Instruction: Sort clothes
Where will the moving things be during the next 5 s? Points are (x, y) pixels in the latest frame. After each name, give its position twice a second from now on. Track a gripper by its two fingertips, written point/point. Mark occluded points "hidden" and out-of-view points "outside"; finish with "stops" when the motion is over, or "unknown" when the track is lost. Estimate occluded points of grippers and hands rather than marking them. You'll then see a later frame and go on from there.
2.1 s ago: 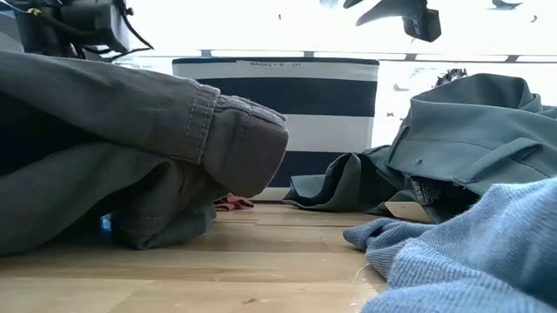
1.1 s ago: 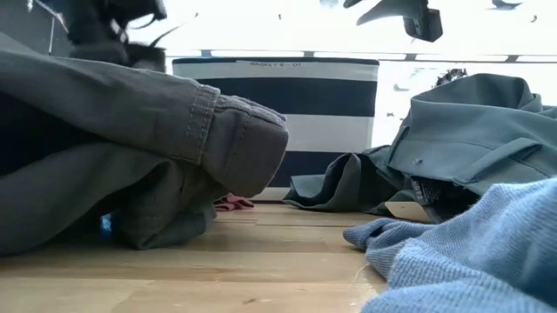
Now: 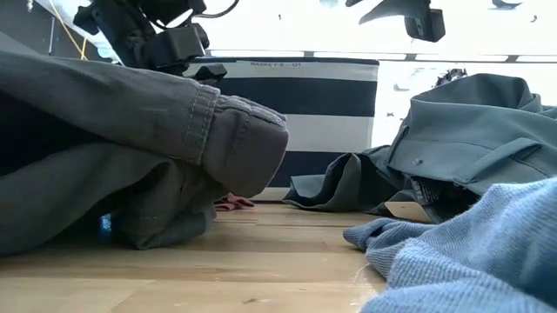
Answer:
maroon garment: (213, 197) (213, 197) (265, 113) (265, 39) (261, 13) (272, 9) (272, 9) (288, 13) (329, 25) (362, 34) (364, 29)
left gripper: (205, 187)/(187, 183) (202, 192)/(197, 190) (264, 47)/(262, 42) outside outside outside outside outside outside outside outside
right gripper: (358, 24)/(346, 5) (358, 23)/(346, 4) (346, 3)/(343, 0) (338, 0)/(335, 0) outside outside outside outside outside outside outside

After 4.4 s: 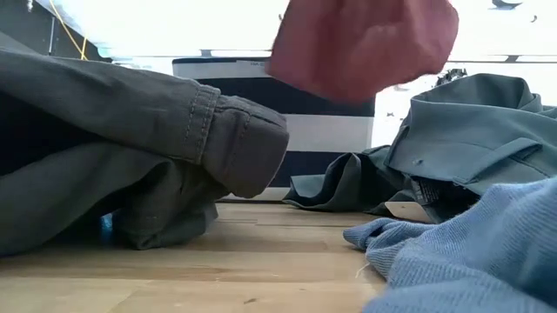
maroon garment: (362, 35) (364, 30) (366, 25) (361, 20) (351, 19) (351, 21) (353, 20) (354, 18) (359, 4) hidden hidden
left gripper: outside outside outside outside (340, 32)/(330, 16) (342, 62)/(336, 47) (337, 66)/(334, 56) (332, 61)/(330, 56) outside outside outside

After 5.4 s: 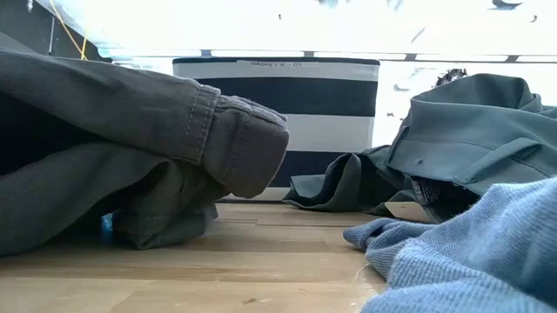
maroon garment: hidden hidden (426, 113) (426, 101) (425, 103) (425, 105) (425, 106) (425, 107) (425, 107) (418, 117) (431, 129)
left gripper: outside outside (355, 55)/(355, 50) (357, 43)/(357, 37) (356, 47)/(356, 42) (355, 54)/(355, 49) (354, 57)/(354, 51) (353, 57)/(353, 51) (352, 57)/(352, 51) (345, 78)/(346, 49) (338, 96)/(341, 71)

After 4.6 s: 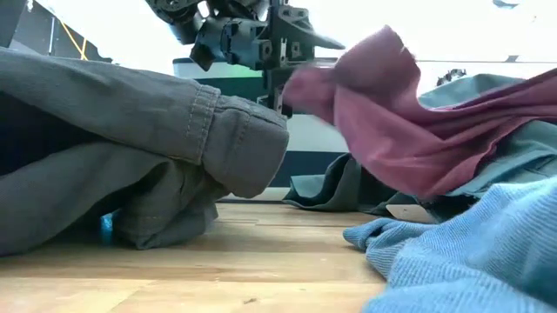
maroon garment: (416, 120) (435, 131) (453, 141) (460, 137) (465, 131) (466, 129) (396, 95) (340, 42) (329, 26) (327, 20) (311, 13)
dark grey shirt: (117, 150) (117, 150) (117, 150) (113, 156) (106, 162) stops
left gripper: (343, 83)/(345, 48) (337, 100)/(340, 77) (330, 116)/(334, 106) (322, 181)/(340, 171) (314, 229)/(344, 212) (323, 224)/(334, 216) outside outside outside outside outside

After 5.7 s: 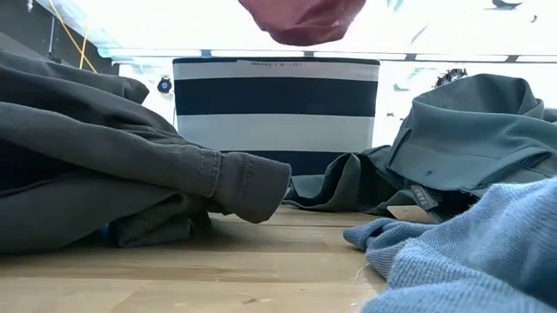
maroon garment: (302, 10) (295, 9) (281, 22) (276, 41) (291, 43) (301, 40) (271, 46) hidden hidden hidden hidden
left gripper: outside outside outside (265, 24)/(265, 21) (256, 23)/(260, 14) outside (211, 7)/(213, 0) (209, 9)/(210, 0) (206, 10)/(209, 0) (207, 7)/(209, 0) (208, 5)/(210, 0)
right gripper: outside outside outside (295, 3)/(295, 0) (295, 1)/(295, 0) (292, 0)/(292, 0) (270, 19)/(269, 16) (261, 58)/(259, 55) (274, 93)/(270, 90) (283, 104)/(272, 98) (273, 81)/(260, 71)

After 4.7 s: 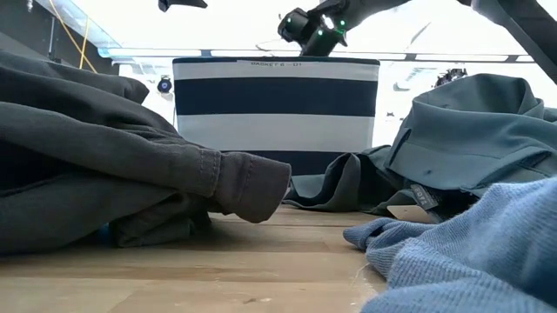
light blue knit sweater: (477, 256) (477, 256) (477, 256) (477, 256) (477, 256) (477, 256) (477, 256) (477, 256) (477, 256) (477, 256) (465, 255)
left gripper: (208, 6)/(210, 0) (207, 6)/(210, 0) (204, 10)/(208, 0) (198, 16)/(201, 0) outside outside (183, 24)/(184, 4) (163, 53)/(164, 21) (156, 53)/(149, 19) (167, 30)/(159, 2) (177, 30)/(174, 0)
right gripper: (285, 103)/(270, 94) (274, 71)/(262, 63) (273, 53)/(264, 46) (273, 32)/(267, 20) outside outside outside (394, 13)/(389, 10) (395, 63)/(443, 75) (433, 140)/(490, 167) (466, 210)/(505, 220)

